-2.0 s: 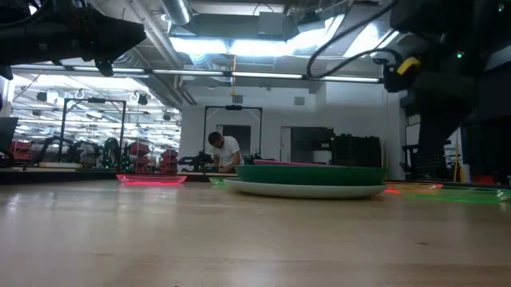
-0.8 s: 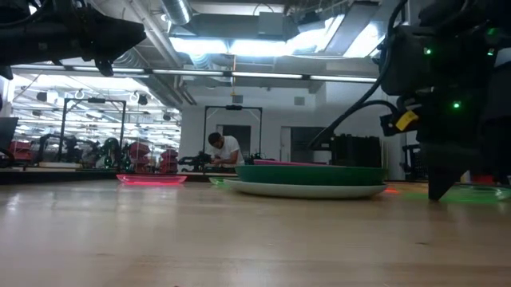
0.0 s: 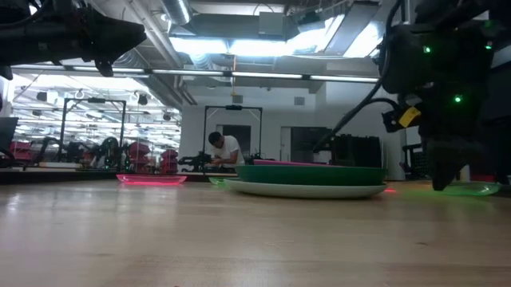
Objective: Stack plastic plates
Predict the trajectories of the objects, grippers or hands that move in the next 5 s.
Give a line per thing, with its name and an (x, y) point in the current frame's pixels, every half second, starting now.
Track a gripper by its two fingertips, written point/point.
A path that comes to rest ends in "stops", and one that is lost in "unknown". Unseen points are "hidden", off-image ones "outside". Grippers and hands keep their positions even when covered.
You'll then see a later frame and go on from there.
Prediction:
translucent green plastic plate: (449, 188) (426, 168) (381, 151) (318, 144) (312, 161) hidden hidden hidden hidden hidden hidden
robot's right gripper: (430, 186)/(430, 186) (415, 160)/(415, 160) (373, 140)/(373, 140) (318, 125)/(318, 125) (314, 158)/(314, 158) (316, 161)/(315, 158) (346, 121)/(344, 118) (383, 132)/(384, 128) (382, 156)/(387, 154) (372, 162)/(379, 161) (371, 168)/(378, 167)

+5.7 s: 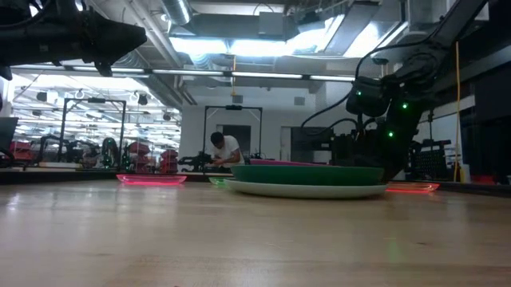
translucent orange plastic plate: (404, 187) (401, 185) (398, 184) (369, 168) (339, 147) (318, 132) (313, 135) (313, 146) (314, 153) hidden hidden
robot's left gripper: (147, 37)/(146, 32) (147, 37)/(145, 32) (147, 37)/(145, 32) (147, 37)/(145, 32) (147, 37)/(145, 32) (147, 37)/(145, 32) (147, 37)/(145, 32) (147, 37)/(145, 32) (147, 37)/(145, 32) (151, 45)/(150, 40) (174, 50)/(174, 46)
robot's right gripper: (372, 187)/(379, 184) (375, 187)/(376, 186) (372, 178)/(372, 178) (353, 151)/(353, 151) (329, 129)/(329, 129) (316, 99)/(316, 99) (315, 131)/(315, 131) (315, 137)/(315, 137) (314, 136)/(315, 135) (290, 80)/(289, 84) (282, 30)/(281, 33)

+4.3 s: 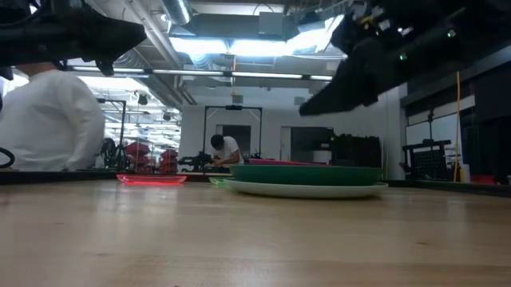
robot's left gripper: (146, 35)/(145, 30) (160, 52)/(160, 48) (196, 70)/(198, 67) (215, 110)/(219, 108) (213, 140)/(222, 137) (208, 165)/(219, 163) (209, 175)/(220, 172) (213, 182)/(224, 178) (217, 181)/(222, 179) (217, 178)/(217, 178) (216, 172)/(216, 172)
robot's right gripper: (298, 106)/(298, 108) (283, 43)/(282, 46) (282, 33)/(281, 36) (291, 78)/(287, 77) (290, 78)/(287, 77) (292, 85)/(289, 83) (292, 83)/(289, 82) (290, 77)/(287, 76) (290, 76)/(287, 75) (290, 77)/(287, 76) (291, 81)/(288, 80)

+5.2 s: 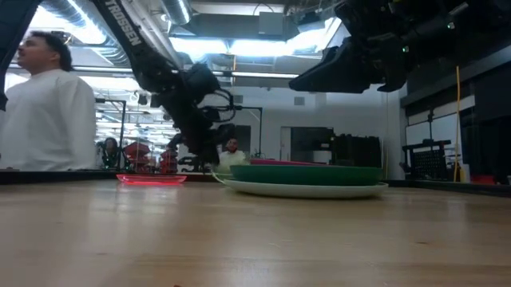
translucent green plastic plate: (244, 172) (248, 149) (266, 131) (283, 121) (295, 116) (307, 125) (315, 145) hidden hidden hidden hidden
robot's left gripper: (217, 160)/(217, 160) (222, 132)/(222, 132) (240, 121)/(241, 121) (253, 115)/(253, 114) (261, 108)/(261, 108) (274, 119)/(274, 119) (279, 140)/(279, 140) (278, 140)/(281, 138) (260, 131)/(266, 127) (230, 122)/(235, 119) (187, 149)/(191, 149)
robot's right gripper: (292, 84)/(289, 83) (292, 84)/(289, 83) (292, 83)/(289, 82) (309, 16)/(302, 17) outside/(311, 1) (320, 0)/(311, 3) (318, 4)/(310, 6) (319, 11)/(311, 13) (320, 15)/(311, 16) (320, 16)/(311, 18) (321, 20)/(312, 22)

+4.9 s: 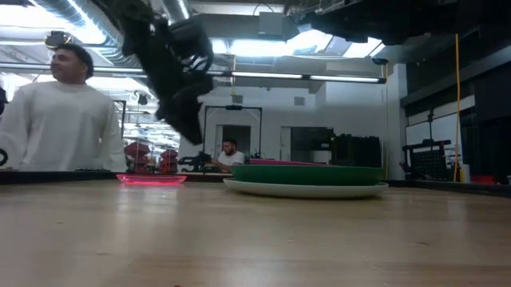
translucent pink plastic plate: (152, 179) (152, 179) (152, 179) (152, 179) (151, 179) (150, 179) (175, 162) (218, 150) (261, 148) (304, 147) hidden
robot's left gripper: (196, 142)/(200, 142) (166, 162)/(168, 165) (153, 171)/(154, 174) (150, 176)/(151, 179) (152, 176)/(153, 180) (152, 178)/(152, 178) (168, 159)/(168, 159) (224, 112)/(224, 113) (263, 93)/(262, 93) (302, 129)/(302, 129) (297, 150)/(297, 150)
robot's right gripper: (321, 20)/(312, 22) (321, 19)/(312, 21) (320, 18)/(311, 21) (320, 15)/(311, 17) (317, 19)/(310, 20) (317, 19)/(310, 22) (319, 10)/(312, 14) (325, 6)/(318, 10) outside outside outside

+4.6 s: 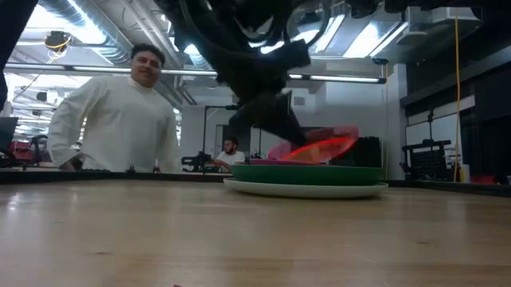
robot's left gripper: (301, 141)/(301, 141) (295, 151)/(295, 152) (285, 136)/(284, 142) (256, 113)/(253, 113) (214, 59)/(211, 55) (171, 67)/(167, 63) (163, 60)/(159, 56) (142, 52)/(137, 47) (126, 68)/(123, 65) (117, 59)/(117, 59) (121, 58)/(120, 58)
robot's right gripper: outside outside outside outside outside (327, 35)/(319, 43) (361, 43)/(354, 50) (382, 50)/(375, 58) (392, 52)/(386, 57) (397, 57)/(397, 57) (405, 65)/(405, 65)

